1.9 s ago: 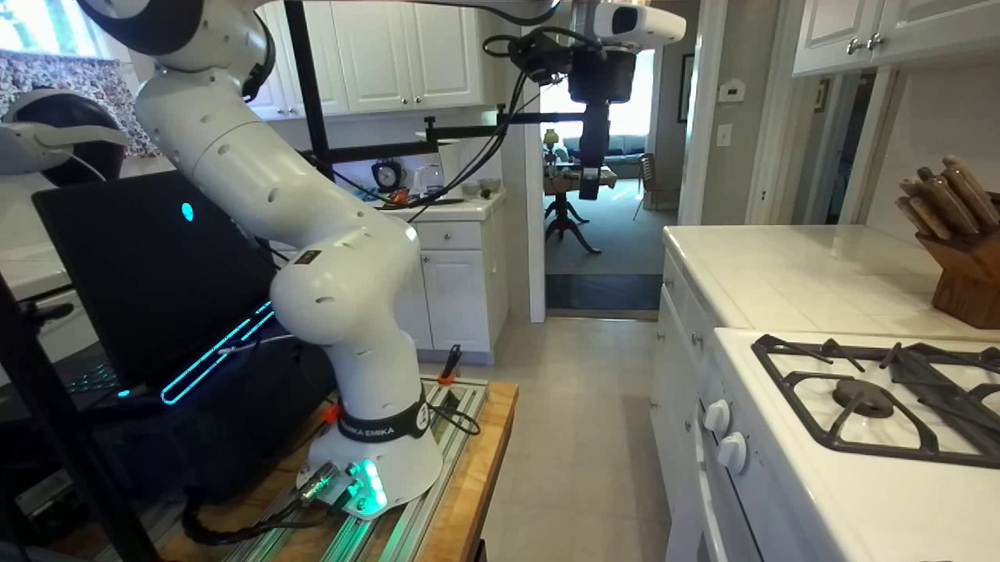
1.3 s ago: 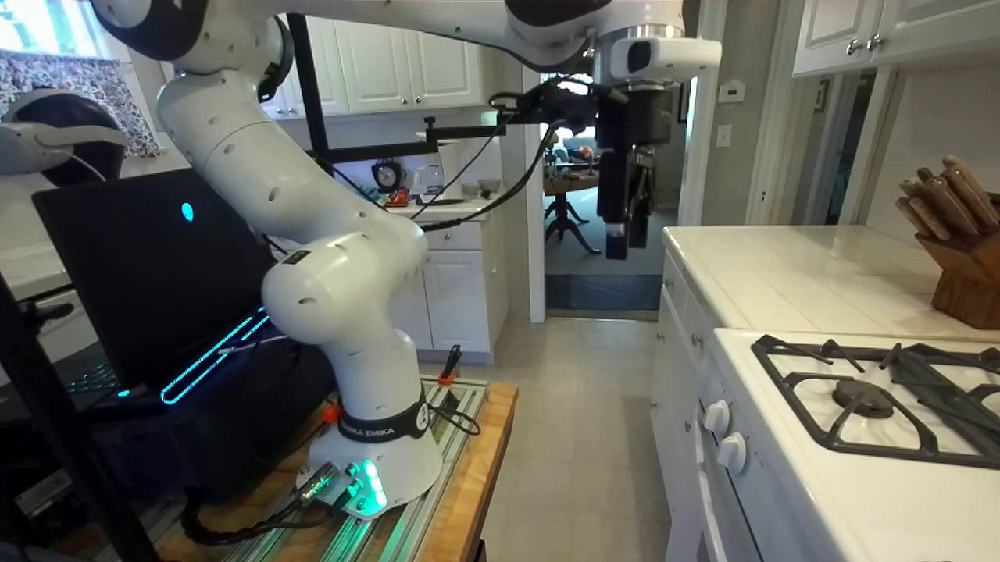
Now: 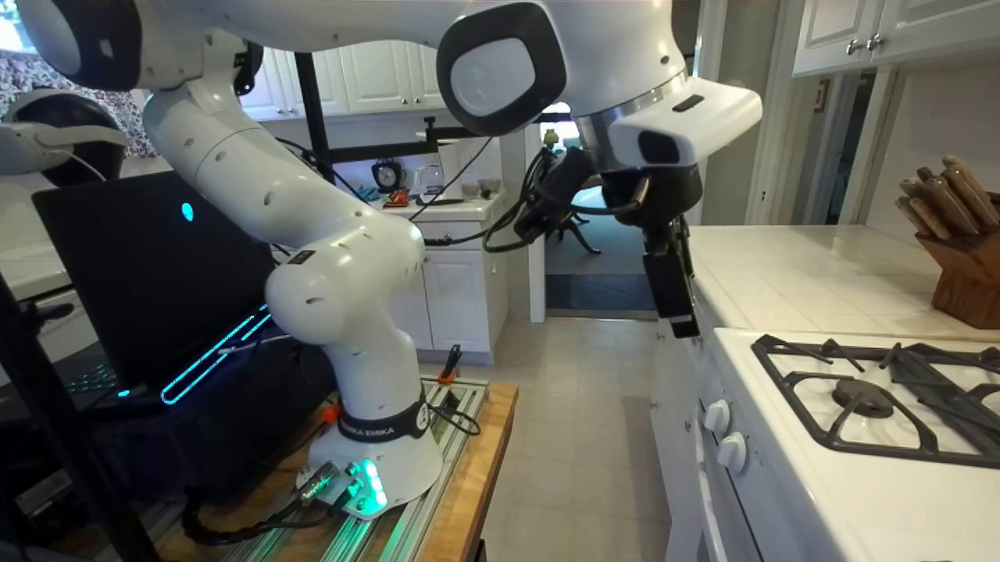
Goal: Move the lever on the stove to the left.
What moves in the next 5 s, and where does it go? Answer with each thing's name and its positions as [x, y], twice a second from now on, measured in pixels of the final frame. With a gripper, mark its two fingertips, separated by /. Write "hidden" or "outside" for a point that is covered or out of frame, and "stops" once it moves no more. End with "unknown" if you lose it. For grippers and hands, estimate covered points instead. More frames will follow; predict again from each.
gripper: [688, 335]/[685, 283] [639, 382]/[650, 322] [607, 444]/[624, 376] [640, 492]/[635, 414] [651, 504]/[641, 425] outside/[629, 480] outside/[642, 525] outside/[673, 535] outside outside outside

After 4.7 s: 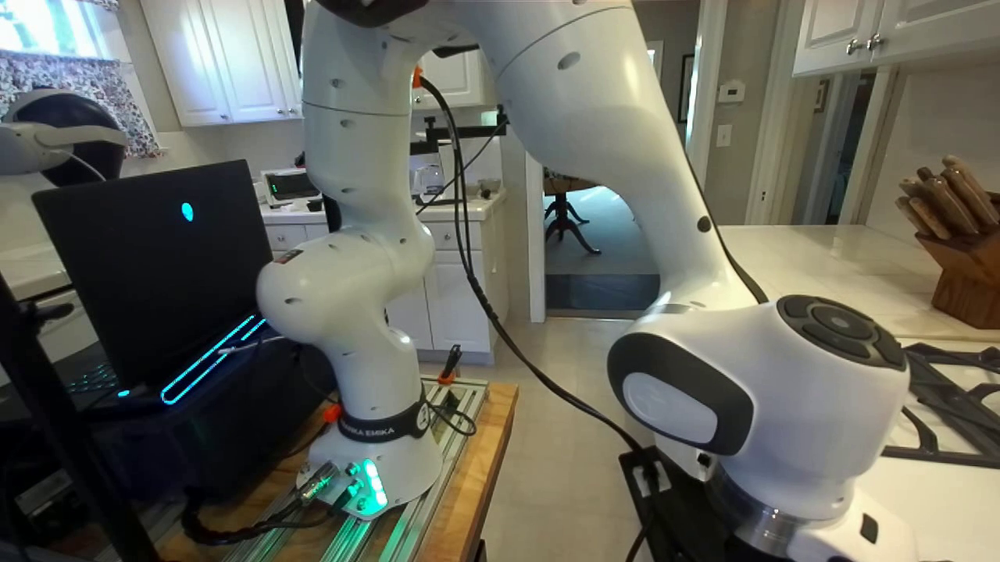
gripper: outside outside outside outside outside outside outside [742, 550]/[730, 533] [740, 542]/[730, 525] [739, 536]/[729, 520] [738, 534]/[730, 518]

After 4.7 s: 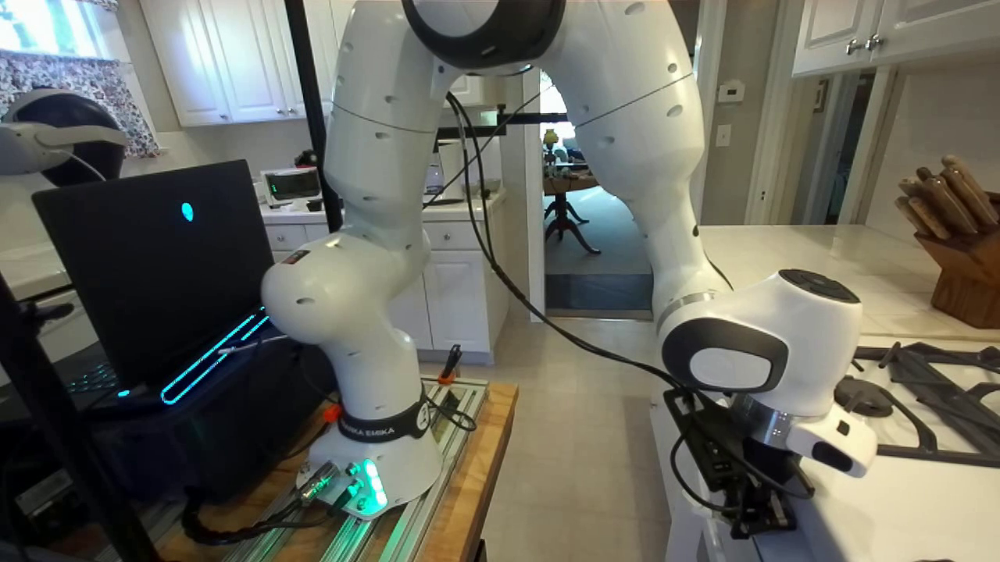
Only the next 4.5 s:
gripper: [738, 535]/[729, 519] [738, 532]/[730, 516] [735, 528]/[725, 508] [742, 526]/[720, 486] [733, 501]/[702, 452] [724, 474]/[701, 429] [707, 464]/[692, 420] [687, 451]/[672, 407] [695, 457]/[675, 408] [687, 462]/[668, 410]

